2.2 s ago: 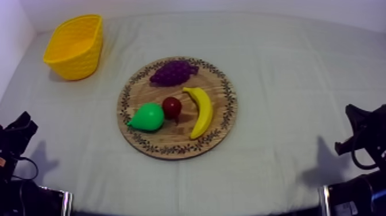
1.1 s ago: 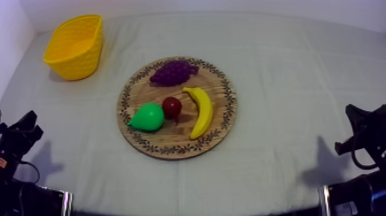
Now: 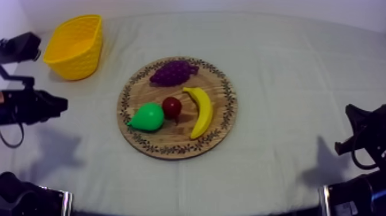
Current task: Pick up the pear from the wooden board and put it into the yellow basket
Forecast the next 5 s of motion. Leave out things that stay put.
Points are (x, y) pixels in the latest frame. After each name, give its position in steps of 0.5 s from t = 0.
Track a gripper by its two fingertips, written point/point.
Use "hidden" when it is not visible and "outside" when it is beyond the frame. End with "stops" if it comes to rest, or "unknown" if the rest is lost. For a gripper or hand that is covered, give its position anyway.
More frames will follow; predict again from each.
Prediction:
robot's left gripper: (65, 109)/(65, 109) (74, 86)/(75, 86) (114, 73)/(114, 73) (131, 69)/(131, 69) (126, 66)/(127, 67) (121, 54)/(127, 74) (126, 53)/(133, 83) (129, 74)/(140, 113) (137, 98)/(146, 135) (146, 105)/(155, 139) (145, 111)/(155, 137)

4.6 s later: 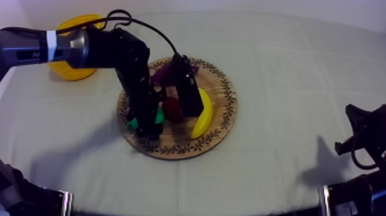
green pear: (148, 118) (147, 117) (149, 115) (151, 98) (150, 65) (138, 42) (121, 27) (100, 12) (69, 2) (58, 9) (67, 28)
small round red fruit: (172, 107) (172, 107) (173, 106) (174, 106) (168, 110) stops
robot's left gripper: (146, 106)/(155, 140) (144, 112)/(153, 136) (146, 111)/(155, 133) (146, 95)/(155, 119) (141, 65)/(155, 93) (127, 47)/(147, 68) (111, 46)/(141, 51) (90, 17)/(117, 15) (58, 7)/(80, 4) (50, 16)/(70, 13) (62, 33)/(81, 31)

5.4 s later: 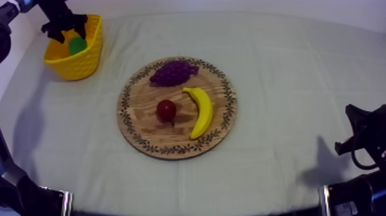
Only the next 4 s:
robot's left gripper: (63, 44)/(87, 42) (59, 42)/(86, 39) (47, 38)/(75, 34) (35, 33)/(59, 29) (15, 41)/(33, 38) (7, 58)/(20, 56) (12, 91)/(20, 90) (33, 119)/(33, 119) (31, 120)/(31, 120)

